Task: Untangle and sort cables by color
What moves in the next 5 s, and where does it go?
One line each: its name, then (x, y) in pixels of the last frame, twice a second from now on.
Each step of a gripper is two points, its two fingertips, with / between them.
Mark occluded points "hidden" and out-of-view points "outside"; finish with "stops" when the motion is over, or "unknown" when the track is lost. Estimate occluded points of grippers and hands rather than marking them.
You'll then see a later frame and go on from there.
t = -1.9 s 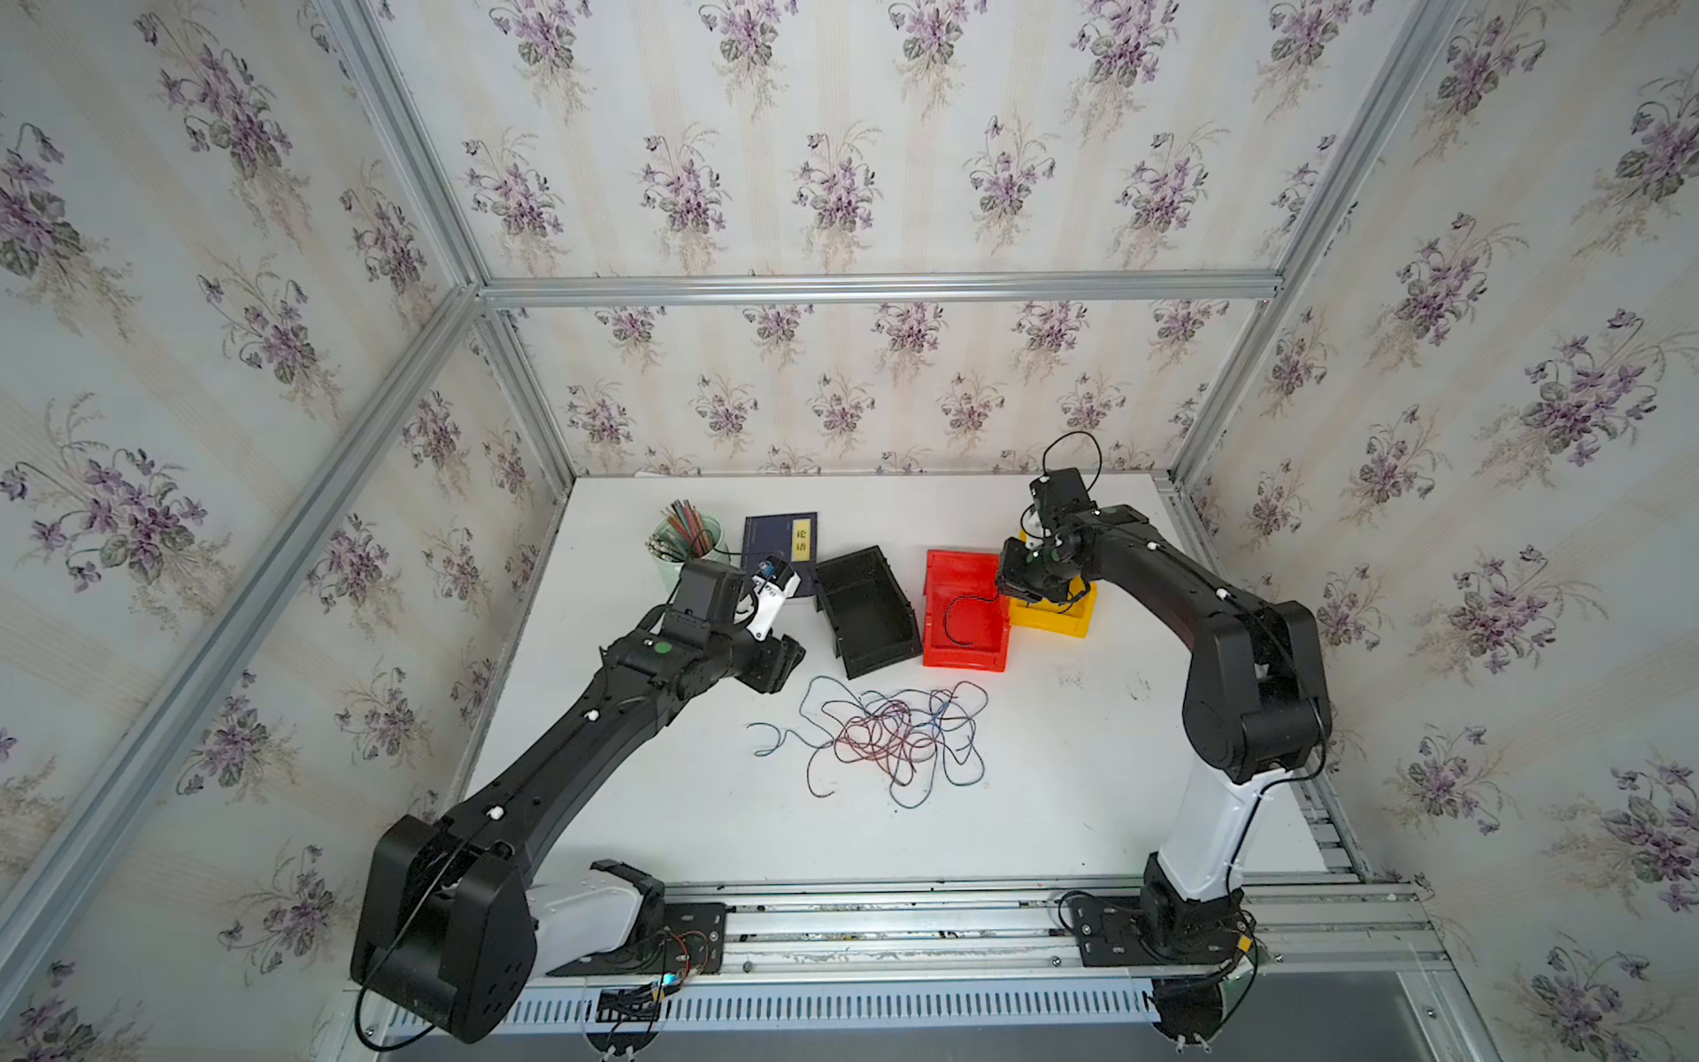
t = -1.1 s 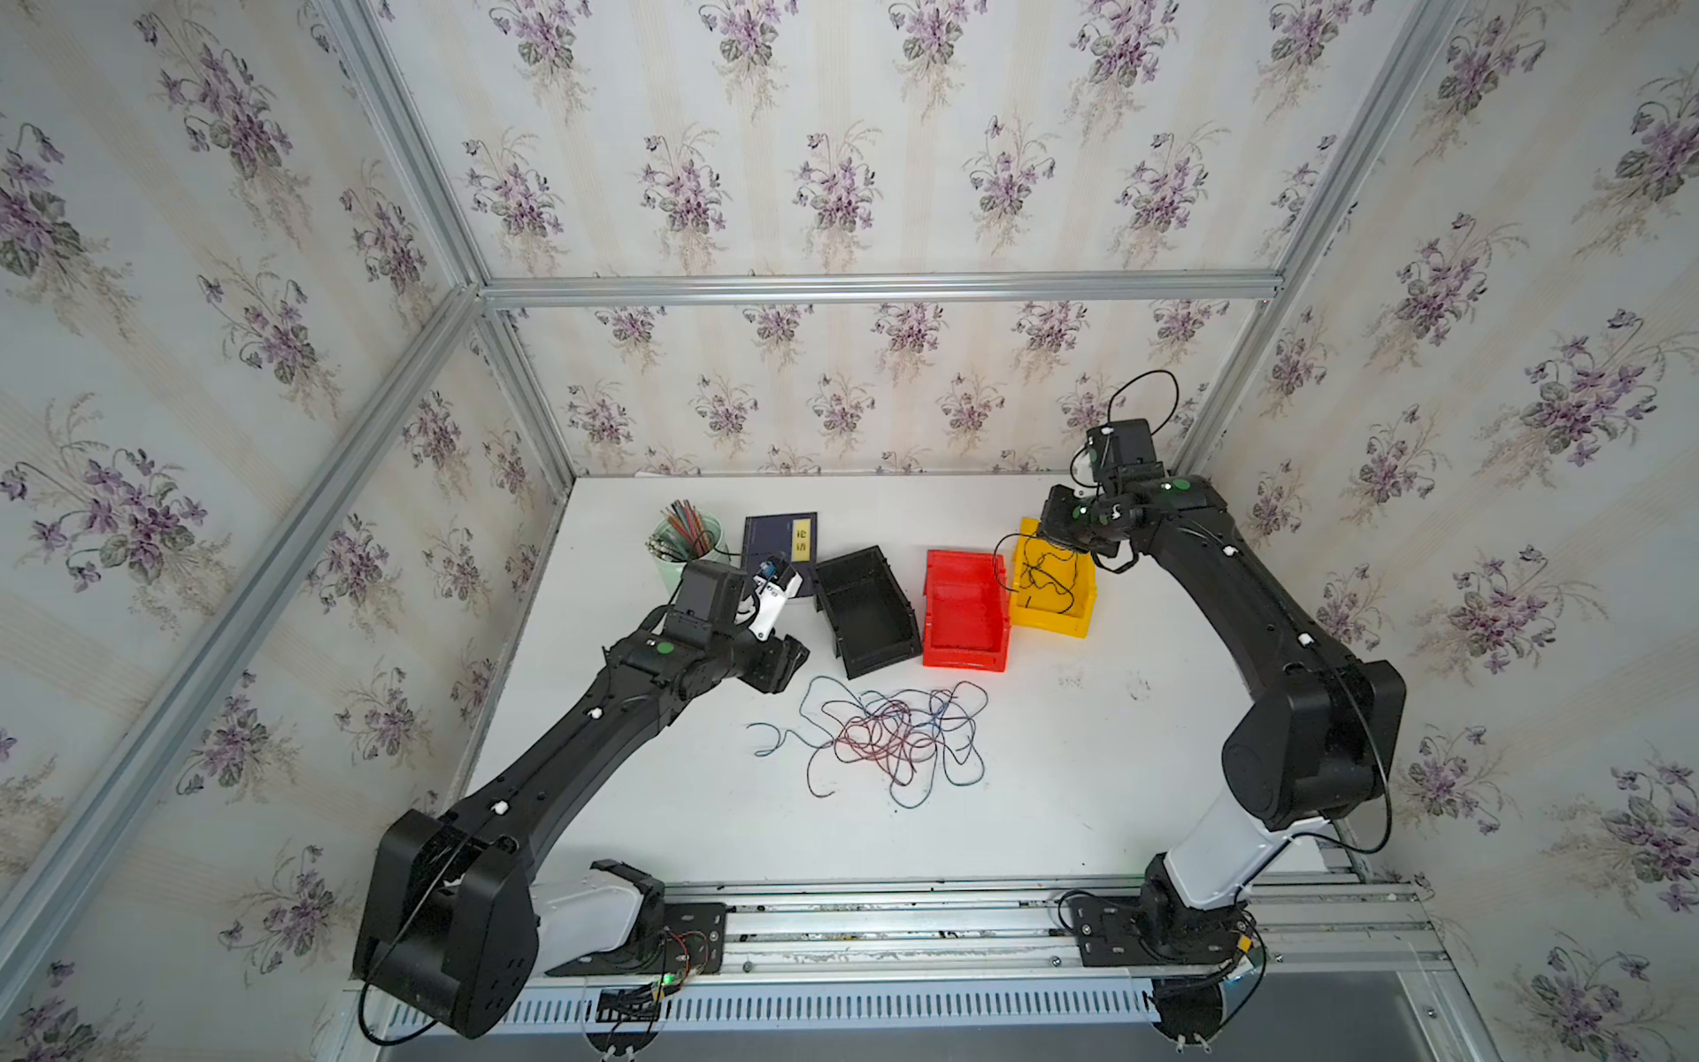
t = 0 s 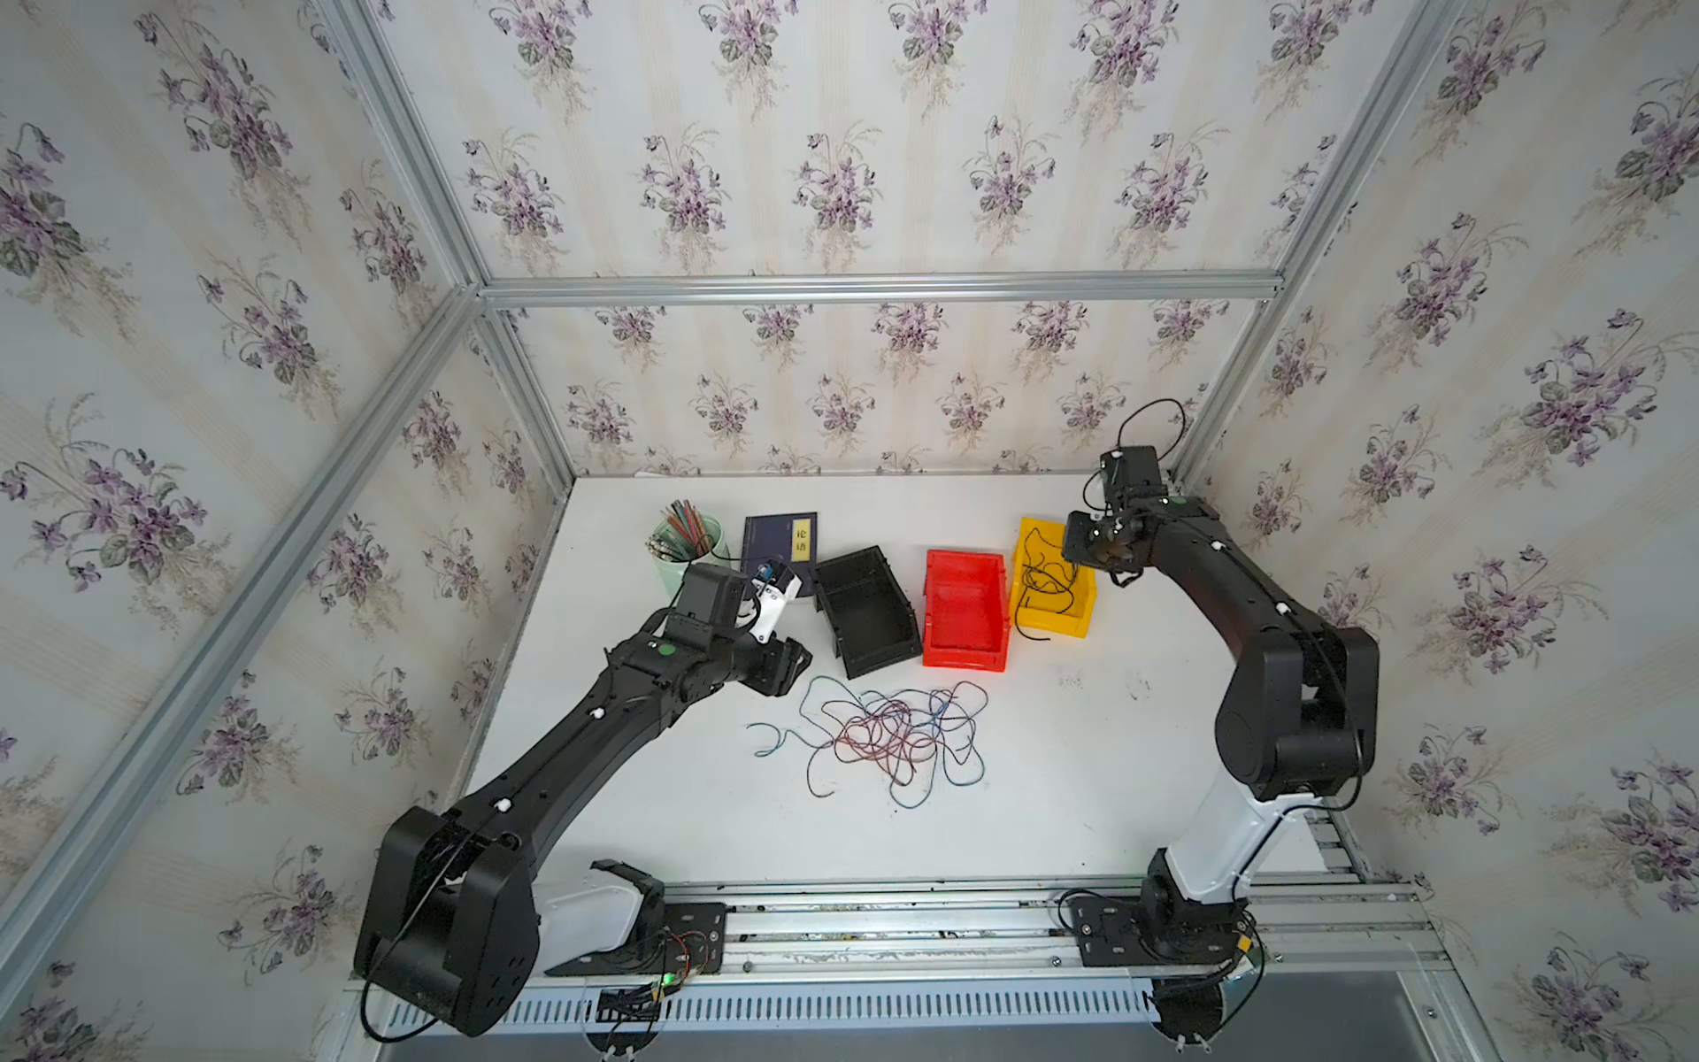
robot's right gripper: (1069, 550)/(1090, 555) (1057, 579)/(1074, 587) (1061, 550)/(1080, 557) (1057, 551)/(1070, 554) (1076, 513)/(1078, 513) (1088, 489)/(1091, 490) (1080, 503)/(1082, 502) (1077, 505)/(1079, 505) (1032, 553)/(1034, 553) (1047, 562)/(1049, 563) (1027, 554)/(1051, 558)

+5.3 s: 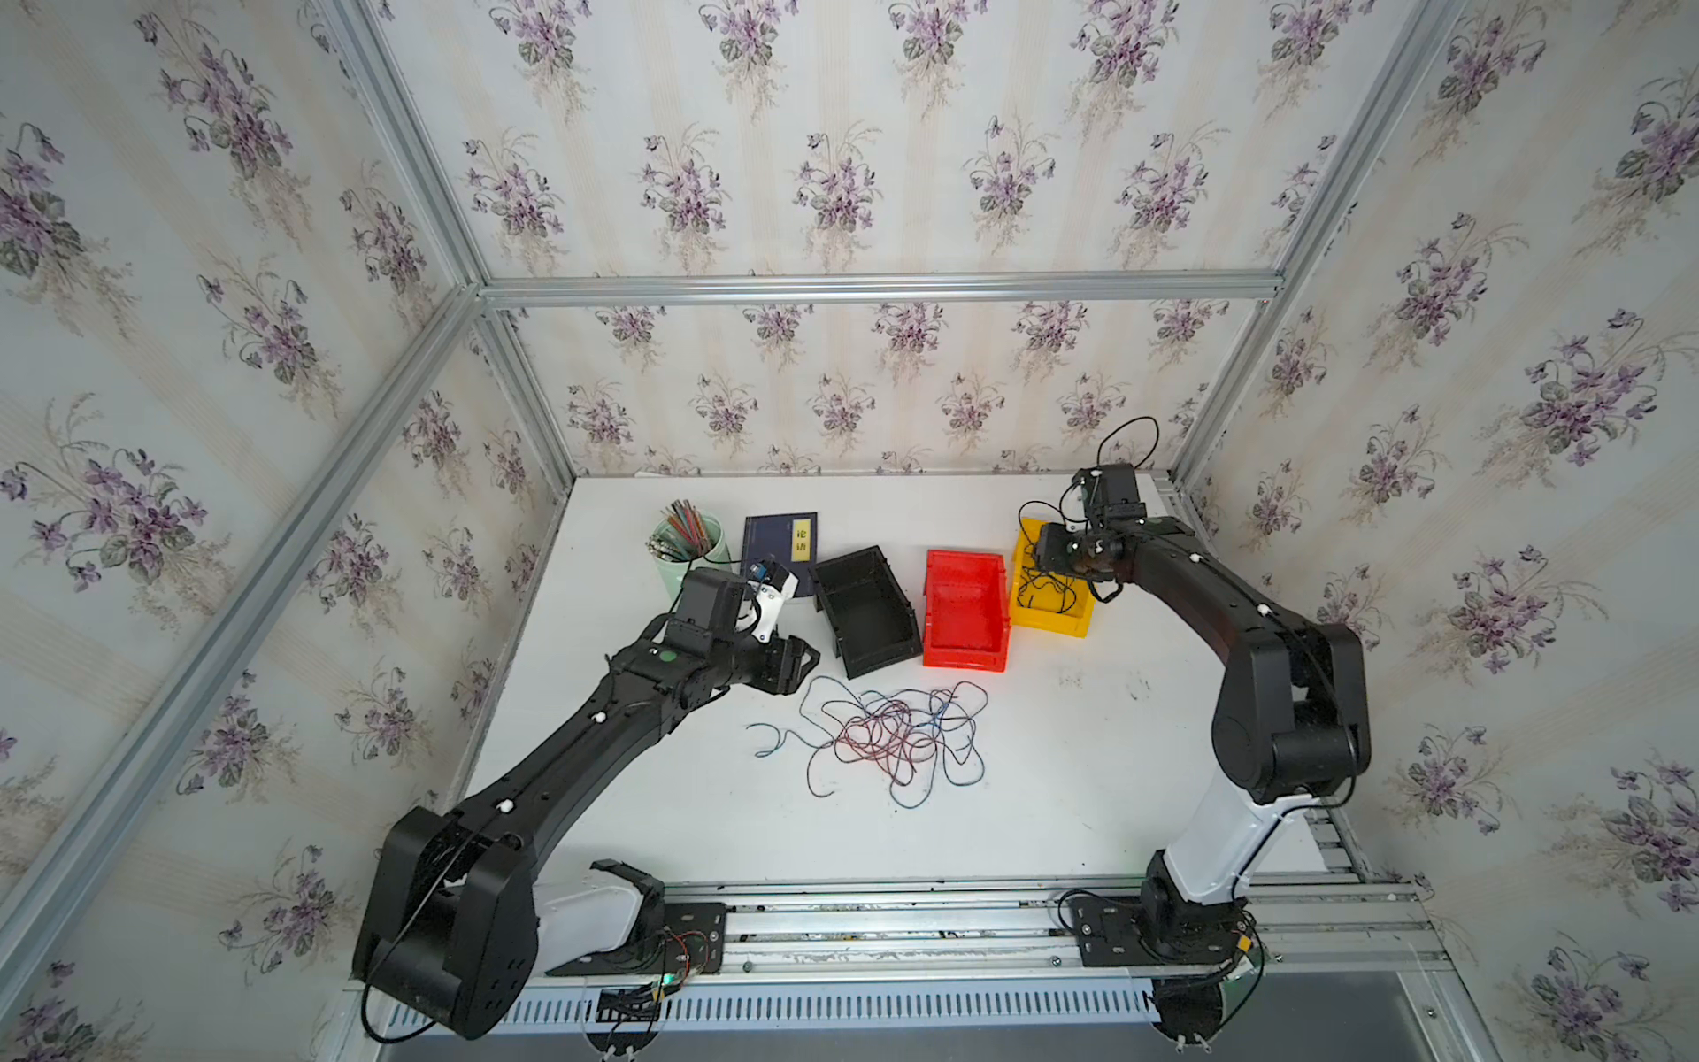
blue cable: (934, 743) (934, 743) (934, 743) (934, 743) (934, 741) (932, 634) (943, 562) (956, 493) (968, 424) (962, 476) (982, 506)
blue cable: (826, 722) (826, 722) (826, 722) (826, 722) (826, 722) (845, 710) (857, 706) (867, 702) stops
red cable: (887, 733) (887, 733) (887, 733) (887, 733) (887, 733) (907, 718) (912, 712) (916, 707) stops
robot's left gripper: (783, 647)/(818, 659) (773, 645)/(810, 659) (781, 657)/(818, 672) (781, 659)/(818, 674) (779, 662)/(817, 677) (827, 603)/(864, 632) (908, 562)/(939, 612) (920, 586)/(939, 611) (862, 644)/(880, 661) (805, 649)/(831, 670) (795, 643)/(831, 673)
robot's right gripper: (1034, 553)/(1065, 559) (1006, 627)/(1034, 634) (980, 729)/(1004, 735) (979, 709)/(997, 716) (981, 691)/(983, 691) (967, 559)/(969, 560) (949, 471)/(951, 471) (947, 421)/(949, 422) (1021, 346)/(1022, 346) (1006, 395)/(1008, 395) (1028, 435)/(1029, 435)

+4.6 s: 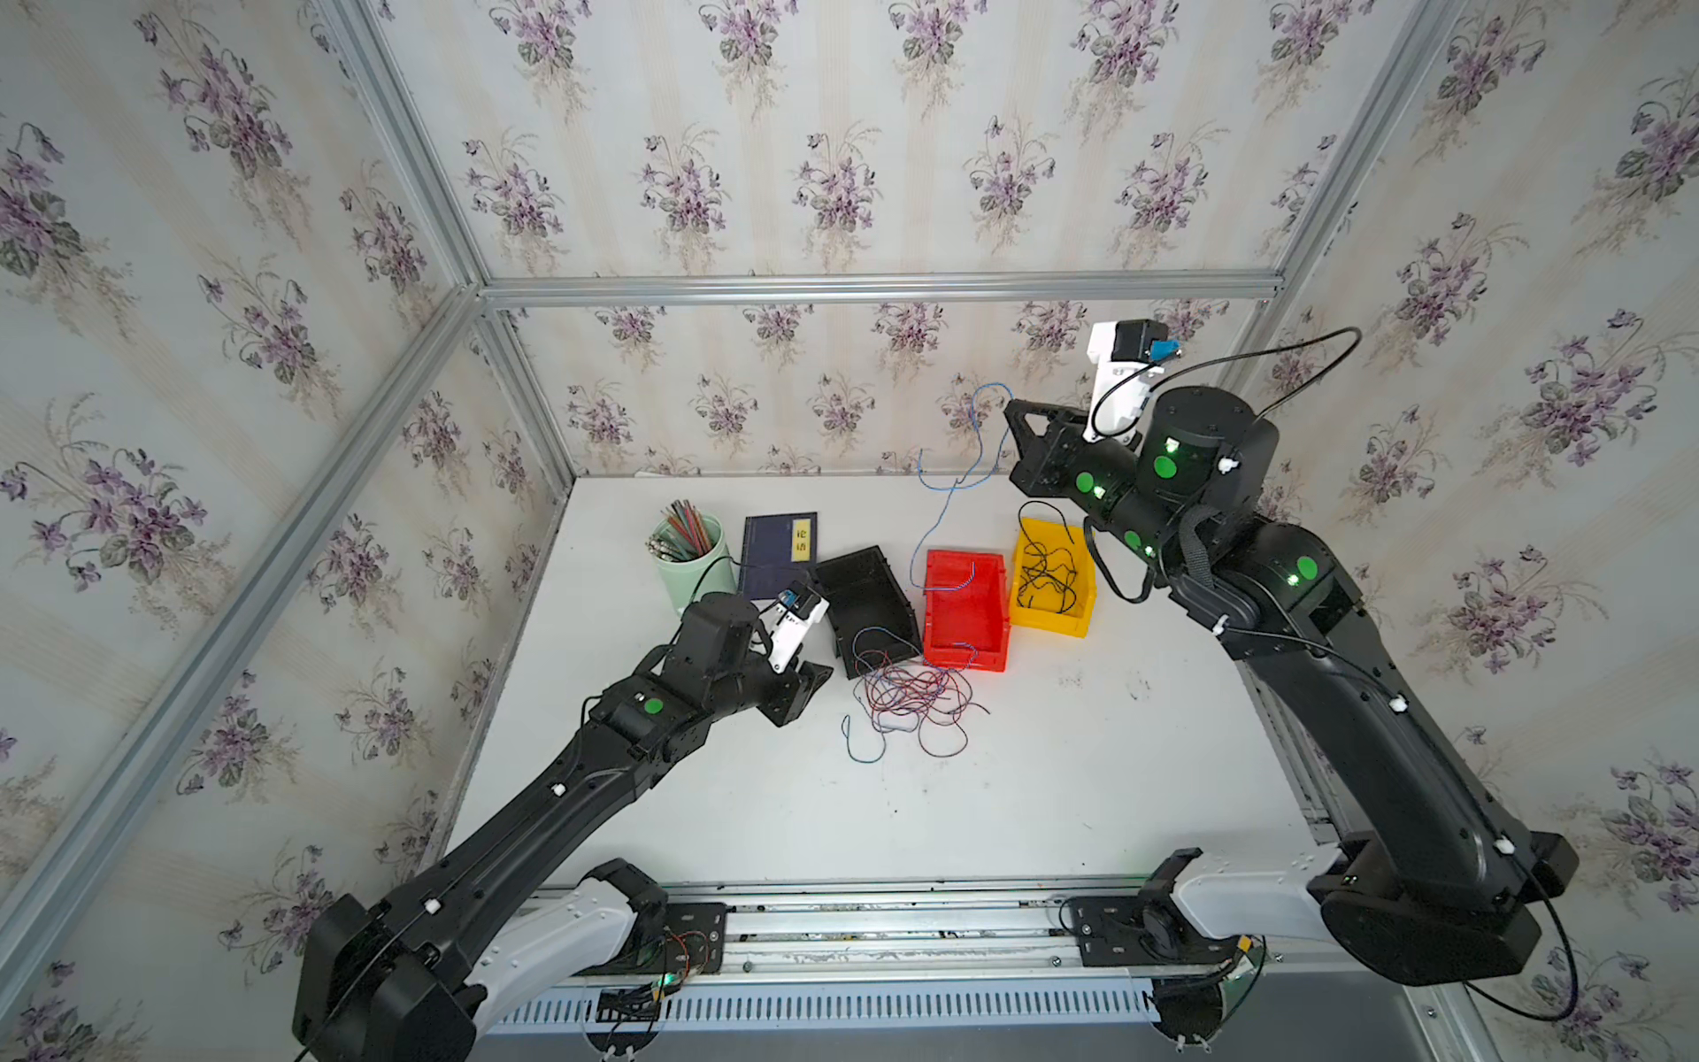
blue cable: (961, 489) (988, 510) (966, 579) (959, 611) (956, 623) (956, 624) (956, 624) (957, 624) (958, 624) (973, 588) (986, 551)
robot's left gripper: (802, 649)/(831, 673) (793, 640)/(830, 669) (785, 642)/(823, 671) (782, 642)/(821, 670) (779, 642)/(822, 670) (780, 637)/(826, 666) (785, 639)/(831, 669) (786, 639)/(832, 669) (788, 639)/(835, 669) (809, 624)/(854, 657) (855, 575)/(893, 622)
robot's right gripper: (1010, 408)/(1012, 408) (1027, 443)/(1028, 443) (1006, 517)/(1008, 517) (983, 568)/(984, 568) (956, 588)/(970, 588) (957, 577)/(990, 576) (948, 641)/(971, 635) (955, 644)/(964, 640) (973, 603)/(975, 603) (1015, 463)/(1016, 462) (1082, 295)/(1084, 295)

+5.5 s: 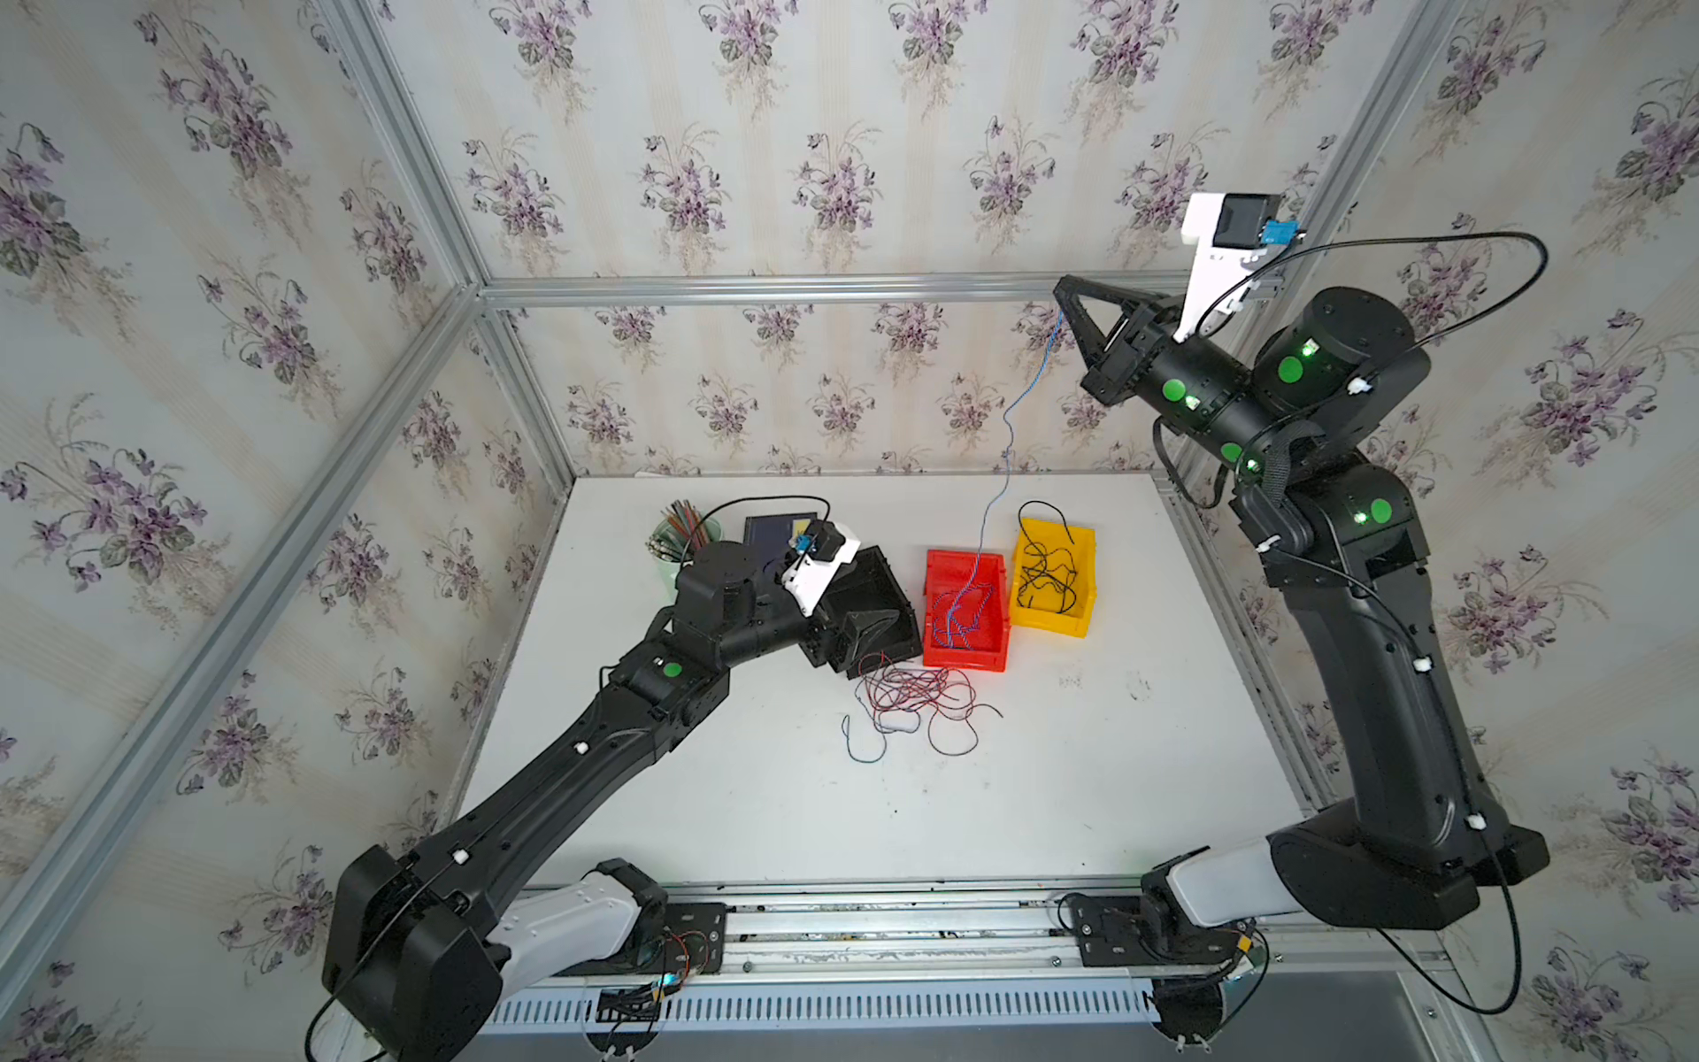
blue cable: (988, 523) (980, 555) (976, 575) (964, 592) (962, 601) (960, 610) stops
robot's left gripper: (856, 566)/(895, 615) (828, 586)/(872, 632) (819, 592)/(865, 637) (814, 596)/(862, 639) (813, 597)/(860, 640) (809, 599)/(857, 642) stops
robot's right gripper: (1059, 286)/(1061, 286) (1050, 348)/(1052, 348) (1033, 414)/(1034, 414) (964, 478)/(965, 479) (982, 542)/(983, 543) (974, 555)/(975, 556) (946, 595)/(948, 595) (942, 557)/(971, 561) (997, 562)/(1027, 573) (998, 581)/(1012, 587) (1004, 577)/(1005, 578)

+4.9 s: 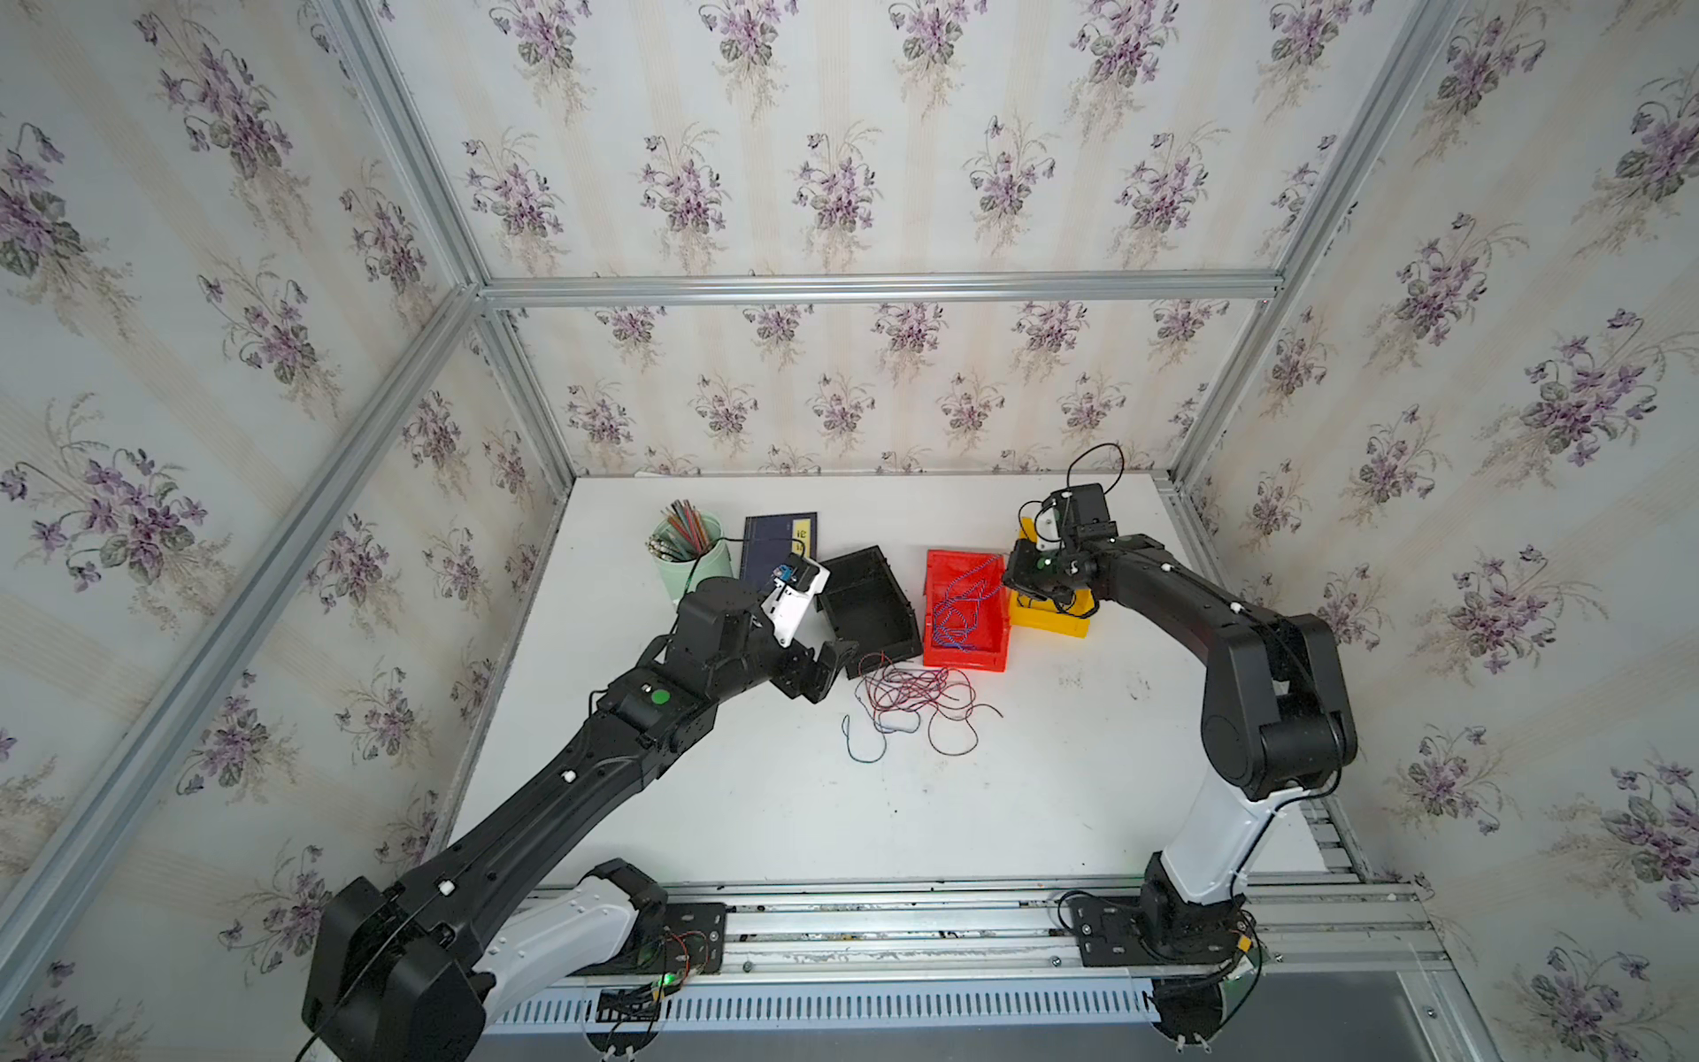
blue cable: (879, 712) (879, 712) (879, 712) (879, 712) (879, 712) (879, 712) (879, 712) (879, 712) (877, 710) (867, 696) (858, 663)
robot's left gripper: (802, 607)/(855, 646) (803, 606)/(855, 645) (799, 609)/(852, 648) (793, 615)/(848, 650) (785, 599)/(846, 619) (785, 672)/(842, 690) (798, 723)/(854, 731) (826, 727)/(872, 735) (847, 737)/(855, 738) (840, 696)/(842, 697) (825, 600)/(828, 600)
robot's right gripper: (1005, 578)/(1006, 578) (969, 586)/(970, 586) (959, 609)/(961, 609) (951, 591)/(982, 590) (965, 538)/(1026, 541) (950, 617)/(986, 629) (941, 626)/(971, 639) (938, 619)/(964, 632) (943, 618)/(966, 630) (940, 603)/(963, 613) (935, 591)/(949, 576)

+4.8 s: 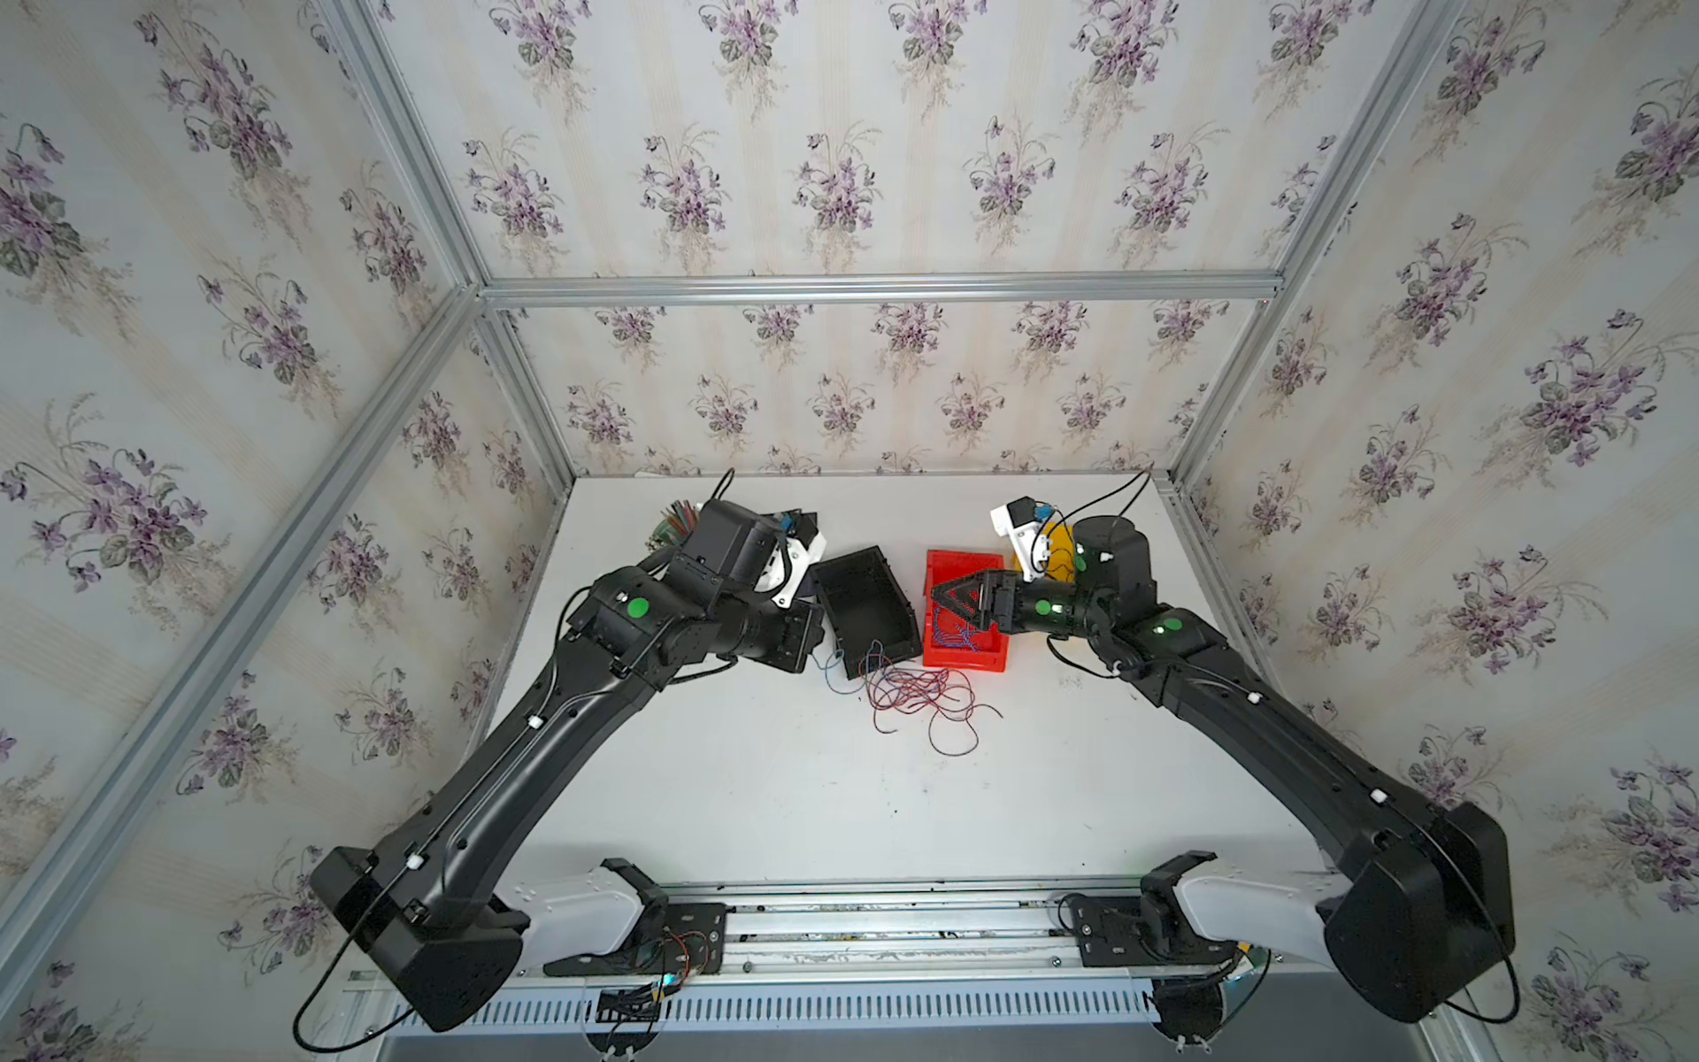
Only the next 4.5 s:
blue cable: (857, 677) (859, 641) (866, 620) (872, 614) (873, 611) (892, 563) (909, 506) (919, 445) (950, 443) (990, 478)
red cable: (926, 698) (926, 698) (926, 698) (926, 698) (926, 698) (924, 698) (899, 702) (883, 707) stops
robot's left gripper: (821, 635)/(823, 635) (838, 556)/(840, 557) (856, 542)/(858, 543) (862, 539)/(864, 540) (853, 536)/(855, 536) (801, 547)/(835, 558) (773, 577)/(832, 616) (804, 597)/(859, 644) (784, 606)/(841, 656) (759, 626)/(820, 666)
robot's right gripper: (933, 593)/(955, 593) (933, 614)/(940, 580) (886, 696)/(890, 645) (871, 657)/(879, 623) (873, 619)/(873, 618) (890, 539)/(891, 537) (893, 460)/(894, 459) (921, 373)/(922, 372) (955, 389)/(957, 388) (986, 448)/(988, 448)

